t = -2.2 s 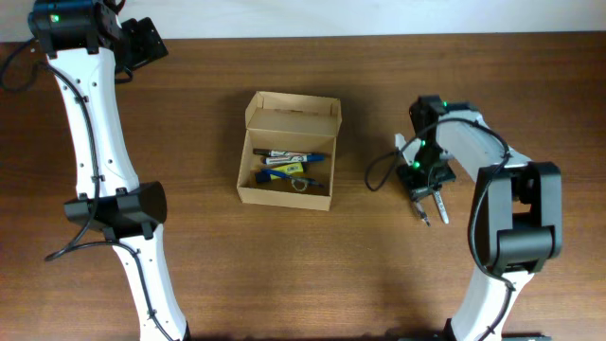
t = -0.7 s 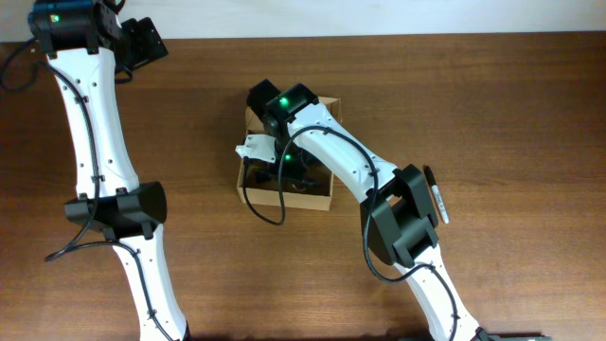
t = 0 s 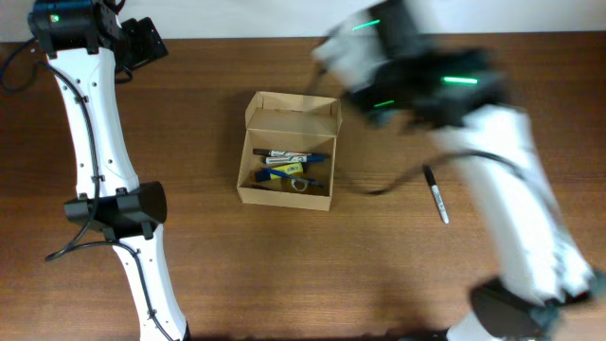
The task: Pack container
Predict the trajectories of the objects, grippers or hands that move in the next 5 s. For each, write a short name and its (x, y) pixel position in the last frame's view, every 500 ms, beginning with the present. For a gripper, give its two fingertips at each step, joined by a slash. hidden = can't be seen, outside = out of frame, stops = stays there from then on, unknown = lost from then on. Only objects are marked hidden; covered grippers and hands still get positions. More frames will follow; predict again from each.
grey marker with black cap: (436, 194) (436, 194) (436, 194) (436, 194) (431, 179) (426, 164) (375, 147) (296, 151) (286, 178) (287, 188) (287, 189)
robot's right gripper: (353, 97)/(373, 74) (484, 106)/(507, 106) (446, 178)/(460, 180) (432, 185)/(447, 186) (429, 188)/(442, 186) (431, 192)/(432, 192) (365, 104)/(365, 103) (275, 146)/(275, 146) (274, 177)/(275, 176) (276, 186)/(283, 166) (323, 88)/(338, 78)

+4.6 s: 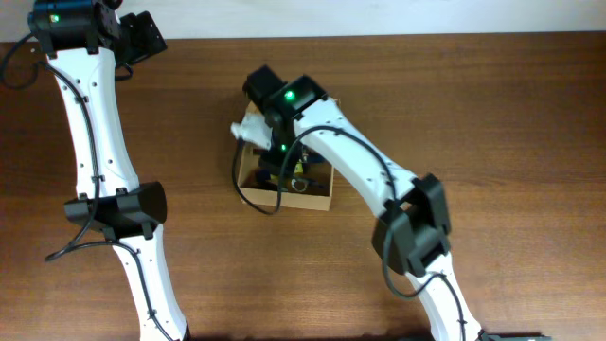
cardboard box with hinged lid: (289, 152) (289, 152) (289, 152) (289, 152) (289, 150) (289, 144) (290, 138) (288, 140) (288, 144) (288, 147) (287, 135)
robot's left gripper: (108, 68)/(155, 44) (116, 73)/(159, 51) (176, 85)/(183, 81) (214, 112)/(220, 108) (231, 118)/(237, 114) (247, 98)/(250, 95) (252, 89)/(254, 86) (248, 94)/(248, 94) (241, 114)/(241, 114) (246, 110)/(246, 110) (258, 96)/(258, 96)
robot's right gripper: (275, 175)/(284, 153) (357, 73)/(361, 72) (393, 98)/(393, 98) (361, 127)/(361, 127) (339, 130)/(339, 130) (333, 116)/(333, 116) (334, 109)/(334, 109) (333, 108)/(333, 108) (336, 110)/(336, 110) (337, 113)/(337, 113) (324, 109)/(324, 109)

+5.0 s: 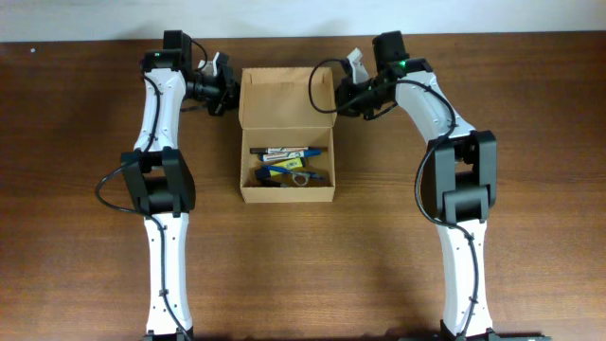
cardboard box with hinged lid: (287, 135) (290, 130) (289, 132) (287, 142) (286, 153) (286, 164) stops
robot's left gripper: (258, 96)/(258, 96) (261, 81)/(261, 81) (264, 83)/(264, 83) (257, 85)/(257, 85) (249, 68)/(249, 68) (266, 75)/(266, 75) (237, 121)/(237, 121) (249, 165)/(249, 165) (250, 175)/(250, 175) (251, 171)/(251, 171) (220, 61)/(226, 62)
robot's right gripper: (324, 109)/(324, 109) (327, 104)/(327, 104) (329, 98)/(329, 98) (330, 106)/(330, 106) (324, 122)/(324, 122) (333, 144)/(333, 144) (336, 141)/(336, 141) (336, 160)/(336, 160) (327, 177)/(327, 177) (333, 174)/(333, 174) (353, 67)/(353, 67)

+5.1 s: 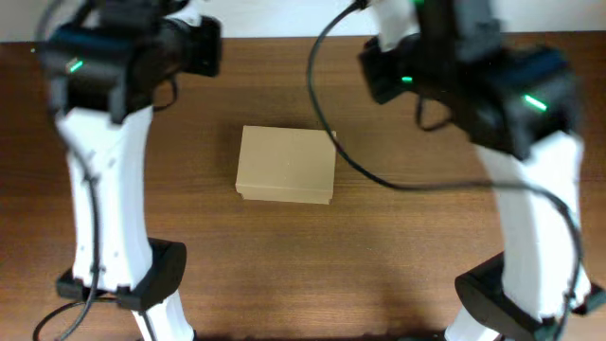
robot's left gripper: (203, 39)/(212, 41) (139, 53)/(151, 54) (132, 164)/(138, 164) (107, 241)/(128, 240) (79, 245)/(154, 239) stops
robot's right gripper: (369, 47)/(369, 47) (502, 91)/(502, 91) (575, 195)/(575, 195) (563, 249)/(563, 249) (513, 263)/(590, 251) (513, 263)/(590, 251) (554, 228)/outside (475, 208)/(528, 222) (444, 208)/(490, 218) (436, 214)/(480, 224) (436, 214)/(479, 224)

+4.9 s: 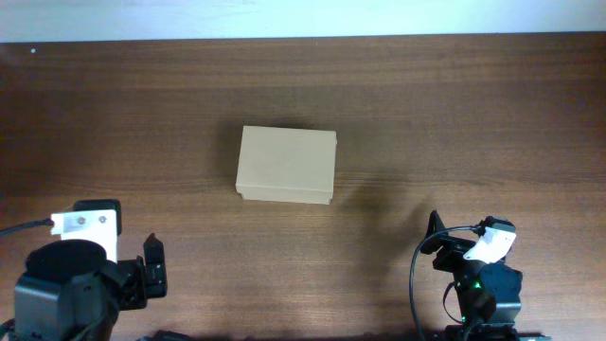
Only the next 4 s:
robot's left gripper: (80, 245)/(155, 239) (80, 245)/(155, 239) (74, 210)/(143, 191) (120, 221)/(173, 204) (119, 227)/(170, 208) stops

